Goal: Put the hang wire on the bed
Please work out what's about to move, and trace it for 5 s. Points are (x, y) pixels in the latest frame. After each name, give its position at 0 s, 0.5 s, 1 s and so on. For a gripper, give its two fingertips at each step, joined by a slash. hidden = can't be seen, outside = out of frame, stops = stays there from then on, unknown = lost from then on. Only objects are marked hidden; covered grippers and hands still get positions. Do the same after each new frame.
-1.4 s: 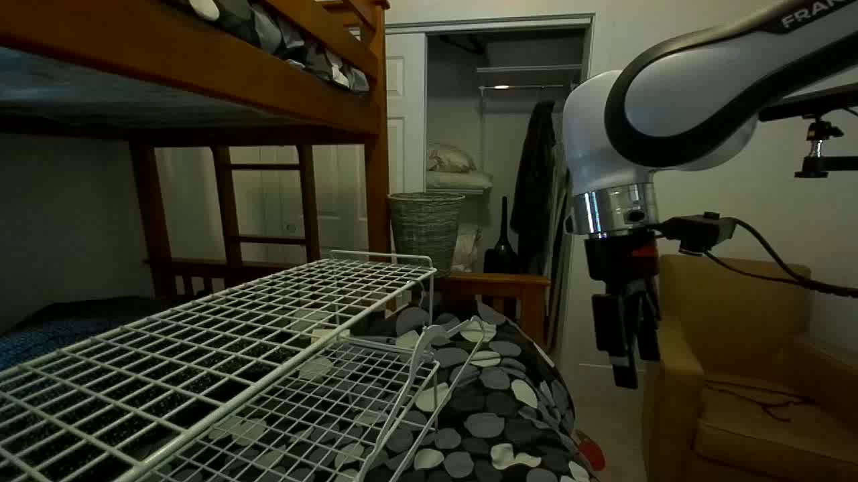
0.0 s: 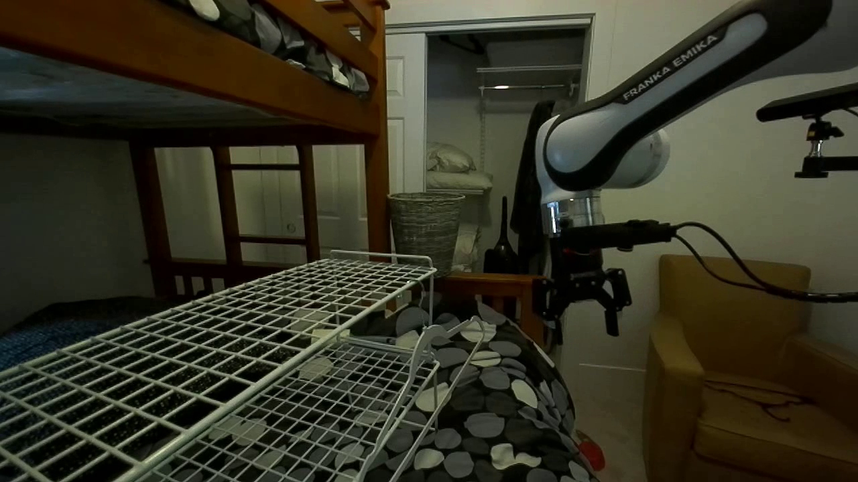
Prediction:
gripper: (611, 335)/(560, 344) (571, 326)/(520, 328) (566, 326)/(516, 326) (547, 317)/(500, 313) (527, 321)/(483, 315) (499, 318)/(458, 312) (484, 331)/(454, 326) (467, 333)/(460, 331) (461, 326)/(460, 326) (462, 324)/(460, 323) (474, 333)/(473, 332)

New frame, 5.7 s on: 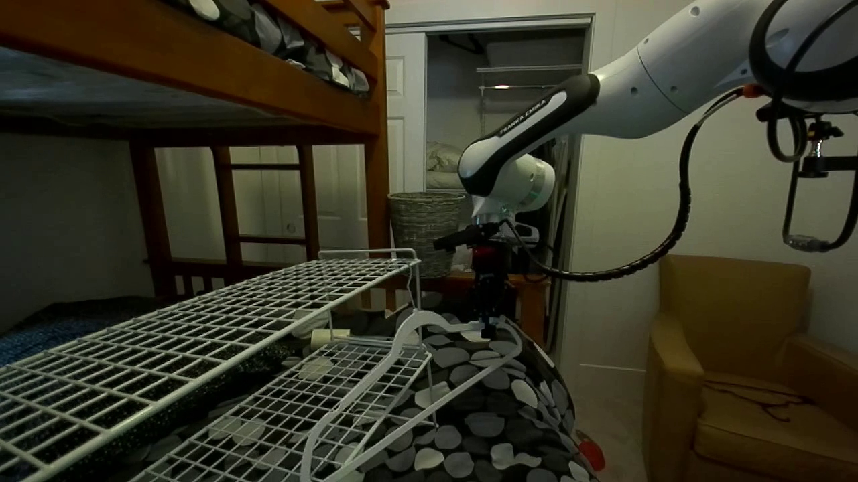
white clothes hanger: (416, 375) (432, 379) (452, 380) (447, 370) (450, 366) (477, 372) (505, 386) (517, 405) (528, 422) (523, 427) (517, 431)
gripper: (491, 339)/(489, 339) (509, 342)/(507, 342) (523, 336)/(521, 336) (511, 327)/(510, 327) (510, 327)/(509, 326) (537, 326)/(535, 326) (566, 342)/(564, 343) (580, 361)/(578, 361) (578, 369)/(577, 370) (574, 371)/(573, 372) (566, 380)/(565, 380)

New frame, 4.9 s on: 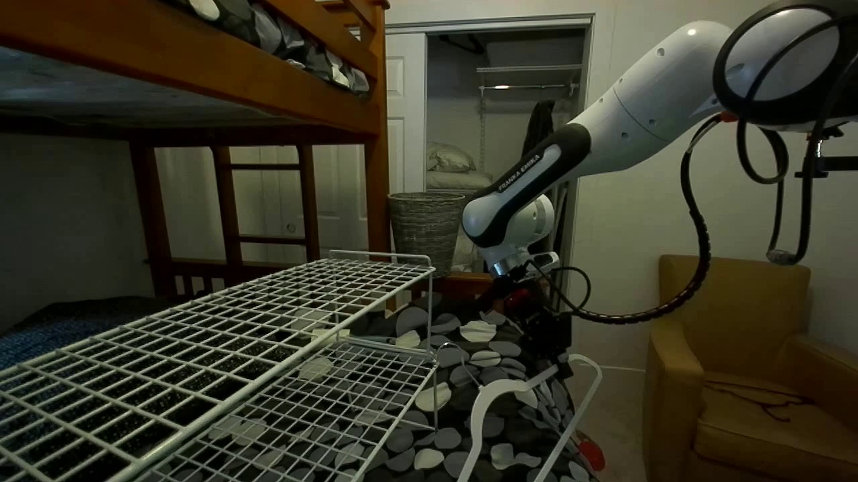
white clothes hanger: (519, 430) (505, 440) (498, 447) (499, 451) (503, 453) (505, 453) (504, 455) (504, 465) (496, 470) (483, 474) (483, 474)
gripper: (569, 377)/(568, 377) (550, 394)/(549, 395) (543, 399)/(542, 399) (544, 402)/(542, 403) (547, 403)/(546, 404) (552, 401)/(549, 403) (553, 401)/(551, 403) (548, 400)/(547, 401) (545, 387)/(530, 397) (519, 359)/(490, 362) (526, 337)/(487, 335)

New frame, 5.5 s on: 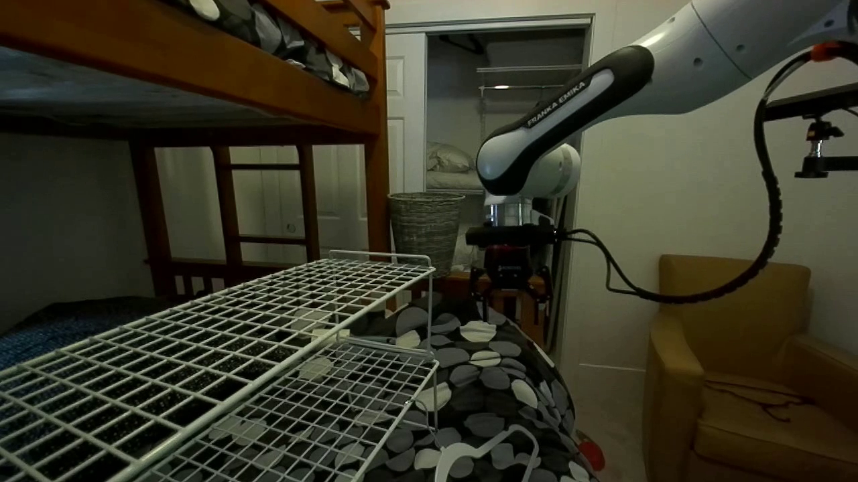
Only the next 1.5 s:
gripper: (536, 324)/(489, 322) (533, 309)/(486, 310) (532, 297)/(488, 305) (529, 278)/(486, 287)

